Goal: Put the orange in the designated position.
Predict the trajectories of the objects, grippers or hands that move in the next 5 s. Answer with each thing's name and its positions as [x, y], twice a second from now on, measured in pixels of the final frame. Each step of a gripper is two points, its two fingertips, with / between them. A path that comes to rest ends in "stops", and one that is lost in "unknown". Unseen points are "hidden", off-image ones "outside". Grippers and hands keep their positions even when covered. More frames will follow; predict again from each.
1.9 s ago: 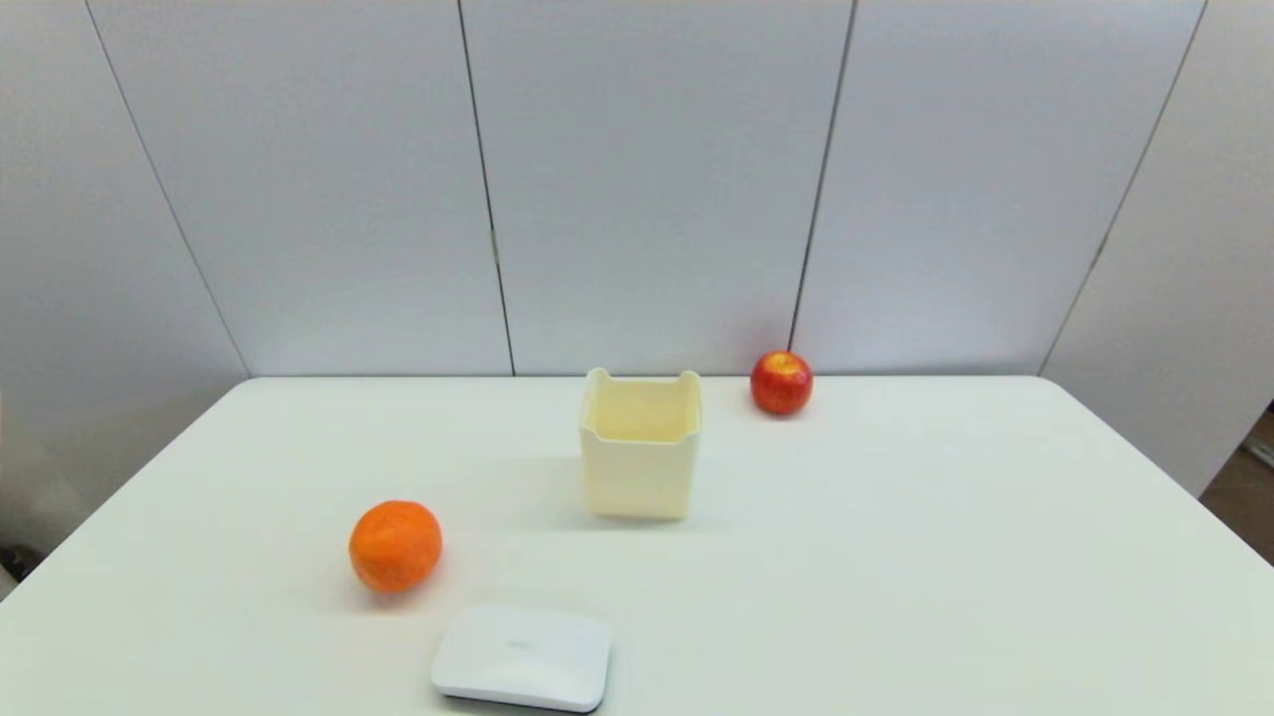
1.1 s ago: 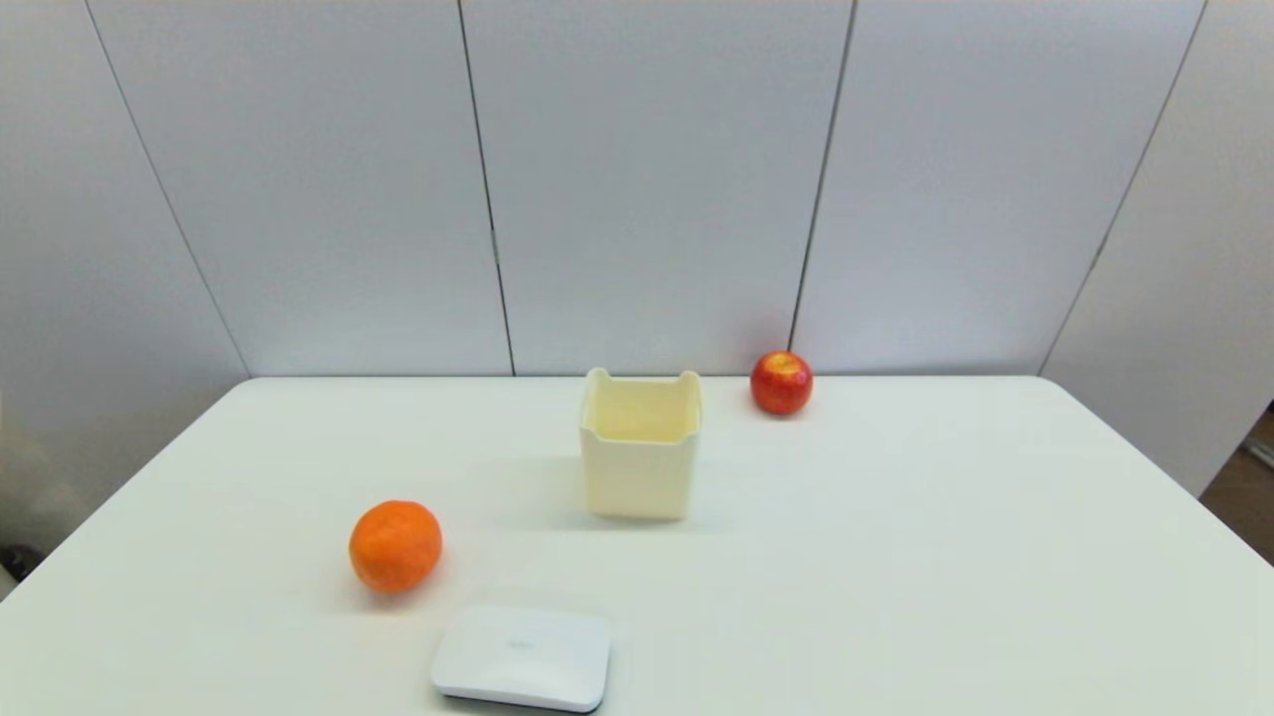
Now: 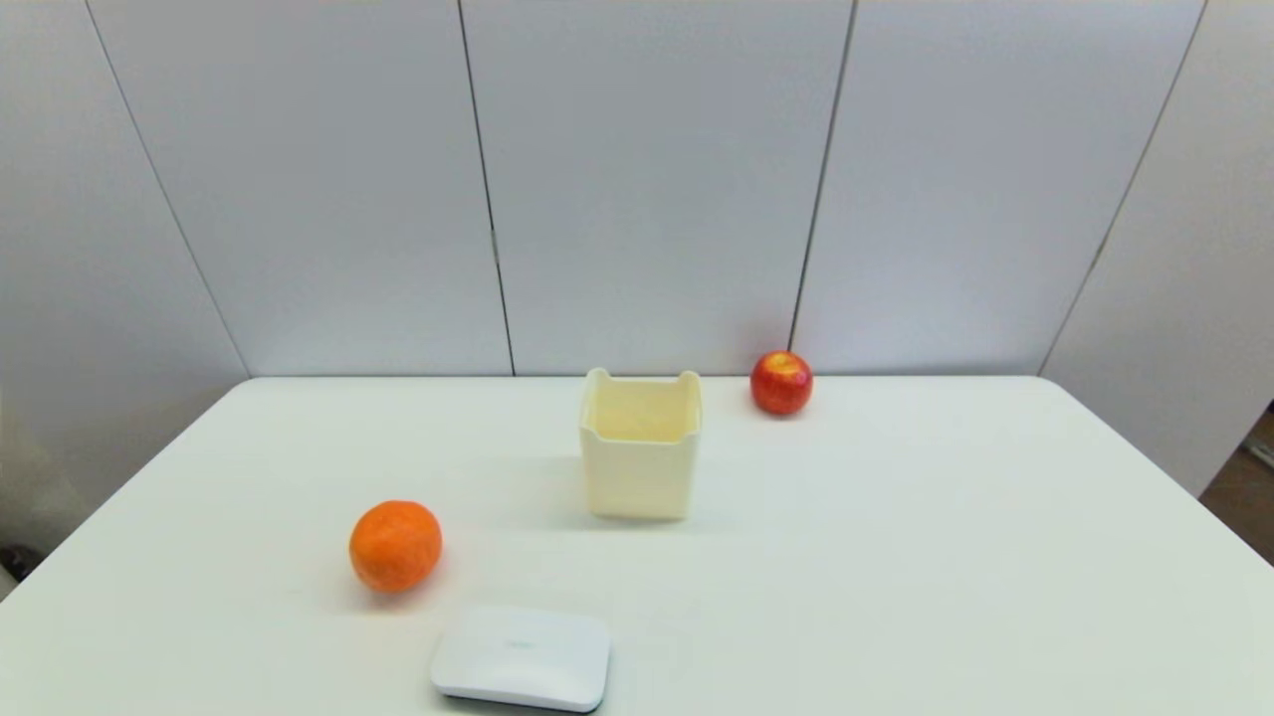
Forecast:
orange: [394, 547] [394, 547] [394, 547] [394, 547] [394, 547] [394, 547] [399, 533] [432, 463] [501, 383] [535, 397] [528, 423]
robot's left gripper: outside [21, 357]/[168, 401] [238, 406]/[336, 450] [299, 476]/[382, 517] [330, 509]/[408, 546] [359, 528]/[433, 560] [378, 529]/[441, 556] [416, 473]/[464, 493] [507, 350]/[553, 370] [523, 397]/[567, 418] [505, 444]/[549, 466]

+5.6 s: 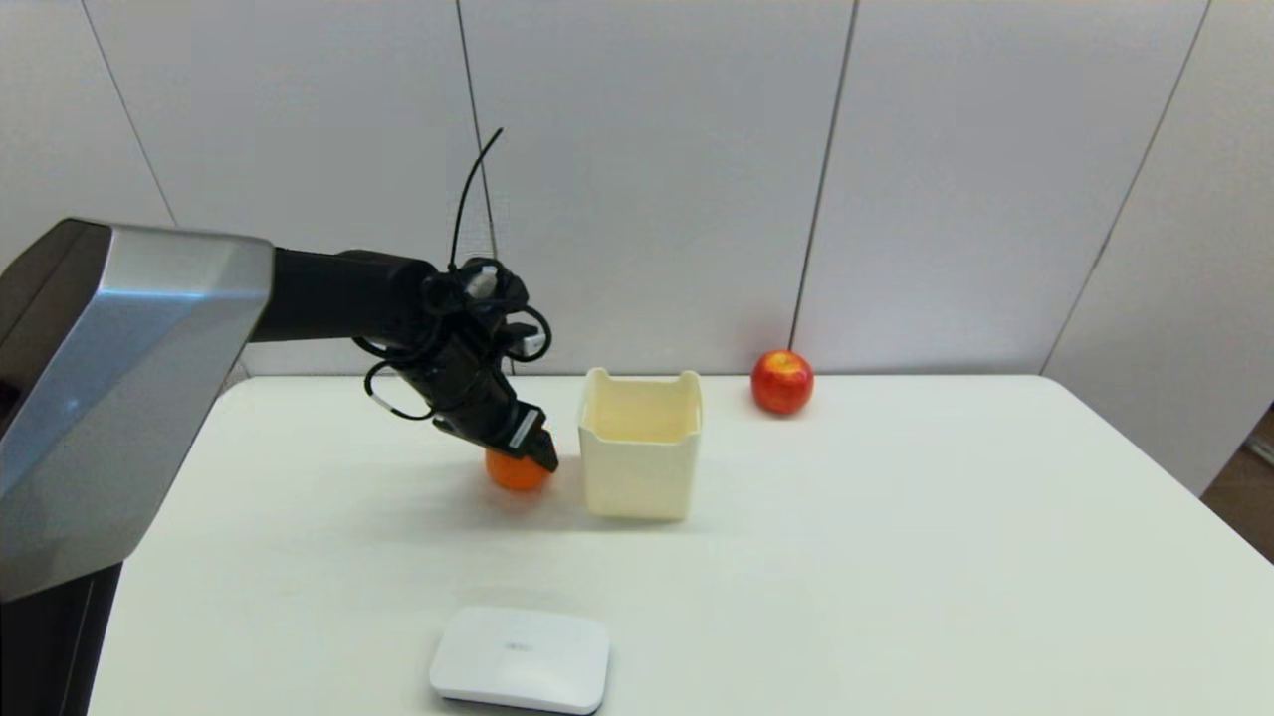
robot's left gripper: [499, 441]/[556, 468] [480, 324]/[548, 347] [330, 216]/[418, 232] [65, 237]/[194, 244] outside/[14, 227] outside outside outside outside stops

